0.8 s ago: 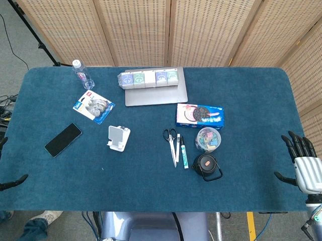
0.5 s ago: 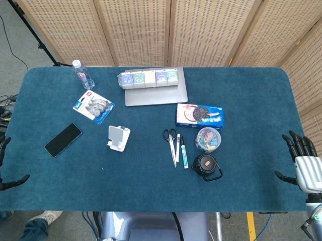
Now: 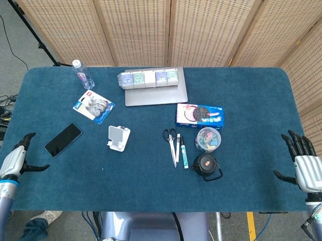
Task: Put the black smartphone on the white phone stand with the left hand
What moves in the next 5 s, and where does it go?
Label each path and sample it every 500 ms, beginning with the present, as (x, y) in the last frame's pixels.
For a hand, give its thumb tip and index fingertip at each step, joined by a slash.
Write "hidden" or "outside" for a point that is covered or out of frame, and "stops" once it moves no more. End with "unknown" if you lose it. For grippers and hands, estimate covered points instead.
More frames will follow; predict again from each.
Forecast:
black smartphone: (63, 140) (63, 140) (63, 140) (63, 140) (64, 140) (64, 141) (63, 140) (61, 129) (58, 116) (71, 115) (91, 119)
left robot hand: (50, 166)/(35, 133) (55, 155)/(42, 126) (63, 150)/(50, 124) (70, 149)/(58, 125) (73, 148)/(63, 129) (73, 148)/(66, 133) (71, 146)/(64, 132) (69, 138)/(64, 119) (62, 124)/(62, 104) (74, 116)/(77, 103) (97, 114)/(100, 108)
right robot hand: (274, 172)/(281, 135) (274, 170)/(283, 132) (278, 171)/(287, 134) (279, 172)/(288, 135) (279, 172)/(288, 134) stops

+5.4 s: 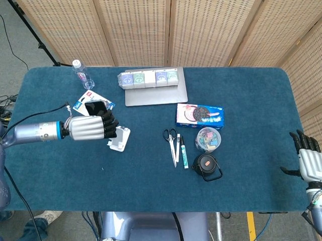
black smartphone: (99, 120) (108, 124) (114, 127) (116, 128) stops
left robot hand: (105, 114)/(109, 110) (112, 118)/(117, 114) (117, 120)/(117, 117) (118, 122)/(115, 119) (118, 123)/(114, 120) (118, 122)/(112, 120) (117, 122)/(111, 120) (113, 121)/(118, 121) (110, 118)/(125, 121) (109, 111)/(122, 110) (107, 102)/(117, 96)
right robot hand: (280, 168)/(290, 133) (280, 168)/(289, 133) (278, 168)/(286, 134) (277, 168)/(286, 134) (276, 168)/(286, 134) (276, 167)/(286, 133) (275, 167)/(285, 133) (275, 168)/(285, 133) stops

